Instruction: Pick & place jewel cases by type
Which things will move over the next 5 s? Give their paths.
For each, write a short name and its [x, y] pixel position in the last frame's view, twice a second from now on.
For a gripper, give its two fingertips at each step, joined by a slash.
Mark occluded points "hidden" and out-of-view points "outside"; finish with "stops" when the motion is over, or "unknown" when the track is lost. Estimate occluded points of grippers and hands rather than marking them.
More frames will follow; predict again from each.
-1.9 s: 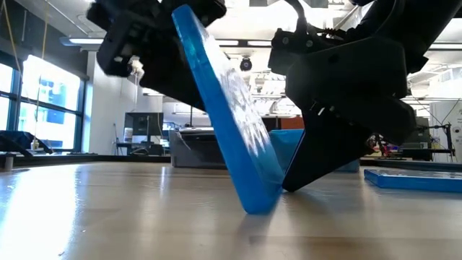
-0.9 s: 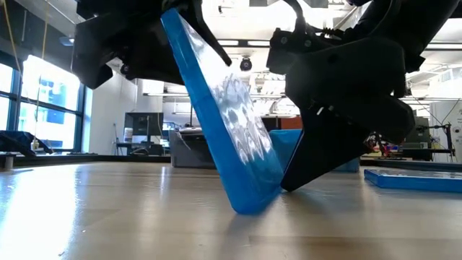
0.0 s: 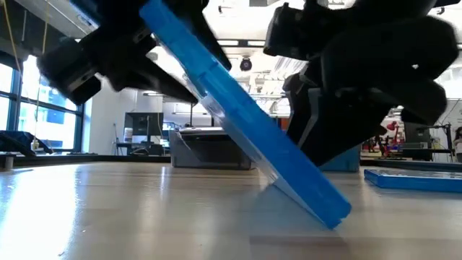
translucent blue disc case: [242, 120] [269, 112] [290, 100] [286, 91] [300, 68] [301, 88] [302, 107] [303, 127] stops
clear bin of blue cases: [315, 149] [315, 149] [315, 149] [315, 149] [315, 149] [311, 149] [308, 149] stops
robot's left gripper: [229, 64]/[200, 95] [231, 58]/[205, 84] [214, 66]/[210, 70] [230, 61]/[225, 67] [274, 54]/[273, 57] [279, 72]/[278, 74] [290, 114]/[289, 116] [290, 107]/[288, 115] [306, 98]/[309, 103] [227, 93]/[226, 100] [154, 74]/[158, 77]
robot's right gripper: [290, 171]/[281, 159] [287, 168]/[278, 155] [281, 160]/[273, 146] [299, 48]/[297, 43] outside outside [339, 15]/[336, 11] [332, 18]/[333, 19] [348, 27]/[342, 33] [353, 48]/[353, 50] [356, 75]/[355, 76]

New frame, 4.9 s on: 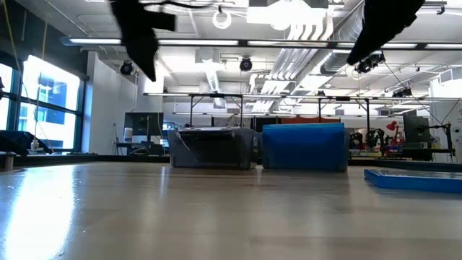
translucent blue disc case: [427, 180] [427, 180] [407, 180] [342, 179] [292, 177] [307, 177] [322, 178] [325, 178] [303, 177] [251, 181] [251, 181]
robot's left gripper: [155, 75]/[157, 80] [165, 67]/[167, 60] [167, 84]/[167, 75] [177, 108]/[179, 104] [177, 113]/[179, 108] [198, 126]/[201, 119] [233, 142]/[237, 136] [245, 161]/[249, 154] [234, 168]/[238, 157] [204, 139]/[195, 110] [212, 147]/[211, 137]
robot's right gripper: [349, 62]/[350, 63] [372, 147]/[367, 145] [372, 169]/[361, 169] [245, 163]/[245, 159] [244, 137]/[245, 132] [344, 177]/[335, 167] [385, 185]/[381, 175] [363, 176]/[359, 165] [300, 158]/[299, 145] [323, 154]/[320, 141] [345, 155]/[343, 151]

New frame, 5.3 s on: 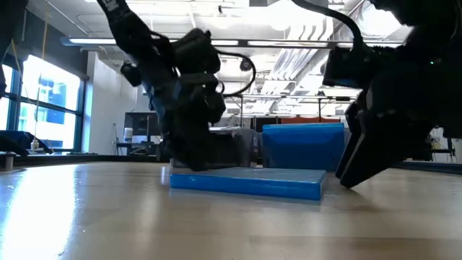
translucent blue disc case: [251, 181] [251, 181] [258, 183] [267, 148] [267, 128] [255, 131] [241, 127] [248, 111] [269, 83] [287, 88] [295, 116]
robot's left gripper: [204, 176]/[211, 166] [214, 183]/[224, 168] [221, 174]/[232, 155] [246, 109]/[253, 89] [261, 97]/[258, 78] [247, 112]/[248, 95] [249, 114]/[251, 107] [249, 110]/[249, 108] [283, 51]/[283, 51] [291, 86]/[291, 87] [290, 111]/[290, 115]
robot's right gripper: [344, 182]/[339, 175] [336, 194]/[330, 187] [333, 196]/[327, 189] [337, 199]/[332, 191] [327, 193]/[323, 185] [318, 181]/[316, 173] [308, 163]/[306, 155] [323, 126]/[317, 121] [358, 17]/[344, 29] [376, 52]/[362, 56] [380, 59]/[366, 63]

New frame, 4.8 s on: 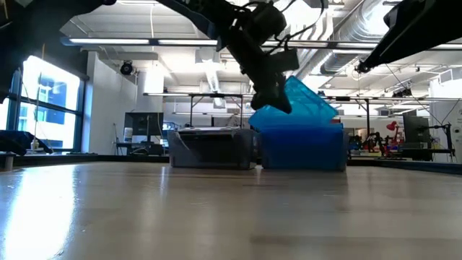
translucent blue disc case: [293, 113] [299, 121] [303, 127] [305, 129] [301, 129] [299, 128] [301, 126] [303, 108] [304, 100] [296, 97] [296, 110]
robot's left gripper: [289, 108]/[289, 110] [286, 106]/[285, 114] [258, 56]/[255, 67] [213, 47]/[214, 47] [158, 77]/[161, 81] [142, 114]/[143, 117] [143, 115]/[145, 118] [143, 115]/[145, 118] [146, 114]/[149, 116] stops
robot's right gripper: [381, 58]/[367, 63] [379, 58]/[366, 63] [379, 58]/[366, 63] [339, 63]/[342, 56] [313, 111]/[314, 99] [299, 112]/[302, 101] [301, 111]/[302, 110] [304, 94]/[304, 93] [310, 83]/[310, 82] [300, 79]/[300, 79] [303, 96]/[304, 91]

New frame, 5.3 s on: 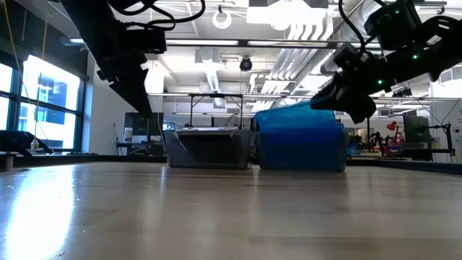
robot's left gripper: [149, 113]/[151, 115] [149, 112]/[152, 115] [153, 94]/[157, 94] [122, 63]/[124, 59] [121, 46]/[120, 36] [121, 65]/[113, 56] [120, 69]/[112, 61] stops
robot's right gripper: [311, 107]/[311, 102] [315, 116]/[316, 111] [313, 44]/[312, 41] [382, 27]/[372, 32] [390, 14]/[380, 22] [389, 19]/[380, 26] [384, 23]/[376, 29] stops

